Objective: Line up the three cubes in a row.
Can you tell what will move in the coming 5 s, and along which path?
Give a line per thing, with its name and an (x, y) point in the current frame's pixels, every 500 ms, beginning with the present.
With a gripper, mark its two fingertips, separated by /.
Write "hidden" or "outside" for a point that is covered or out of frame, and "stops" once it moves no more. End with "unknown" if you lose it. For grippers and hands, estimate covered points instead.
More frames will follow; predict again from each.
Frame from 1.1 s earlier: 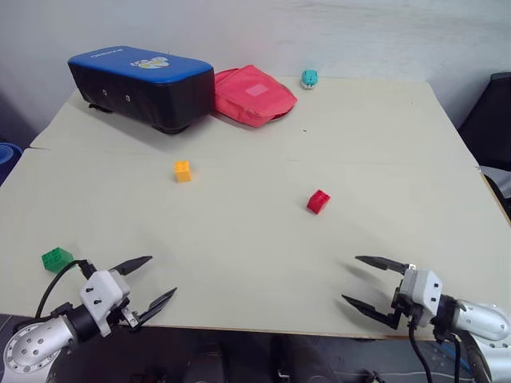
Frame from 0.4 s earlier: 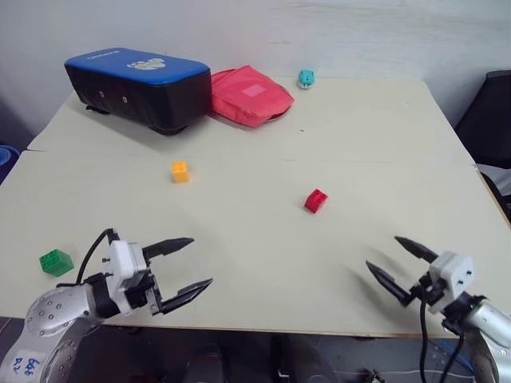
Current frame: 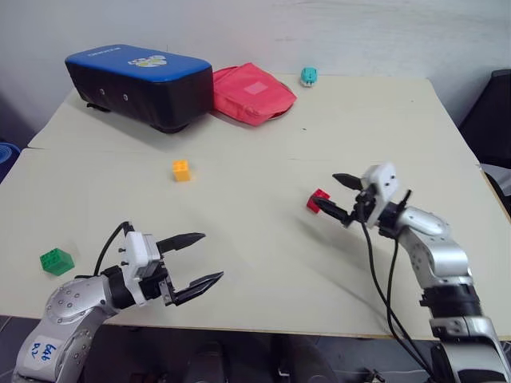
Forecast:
red toy brick: (319, 201) (315, 198) (289, 255) (285, 255) (287, 255) stops
green toy brick: (57, 262) (53, 265) (53, 265) (53, 265) (56, 263) (57, 262) (57, 260) (91, 229) (143, 219) (192, 236) (242, 252)
left gripper: (205, 235)/(224, 272) (206, 239)/(225, 274) (204, 240)/(223, 275) (186, 248)/(208, 279) (70, 297)/(101, 303) (0, 284)/(33, 274) (25, 256)/(55, 242) (77, 223)/(104, 217) (136, 210)/(154, 217) (194, 227)/(202, 244) (253, 243)/(249, 271)
right gripper: (332, 175)/(311, 198) (313, 192)/(303, 203) (279, 247)/(279, 266) (274, 232)/(273, 264) (302, 224)/(299, 267) (315, 230)/(314, 277) (310, 234)/(310, 283) (317, 233)/(315, 282) (330, 235)/(325, 282) (343, 241)/(334, 286) (356, 246)/(343, 290)

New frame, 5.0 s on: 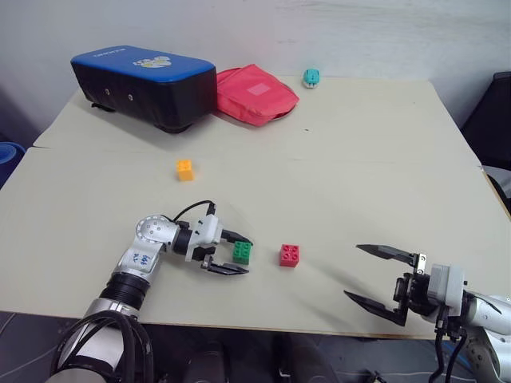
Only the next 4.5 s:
yellow toy brick: (184, 170) (187, 169) (196, 168) (186, 169) (191, 168) (197, 194) (202, 236) (197, 246) (196, 249) (192, 251)
left gripper: (253, 243)/(249, 271) (186, 235)/(192, 266) (73, 203)/(113, 205) (166, 150)/(200, 148) (180, 161)/(206, 161) (197, 189)/(208, 195) (214, 232)/(215, 248) (212, 241)/(210, 258) (208, 244)/(204, 264) (190, 241)/(184, 275)
right gripper: (356, 246)/(343, 290) (348, 241)/(337, 286) (342, 215)/(323, 255) (332, 207)/(316, 247) (335, 208)/(317, 247) (339, 215)/(321, 254) (343, 225)/(327, 264) (351, 232)/(336, 270) (354, 232)/(340, 272) (354, 232)/(342, 273)

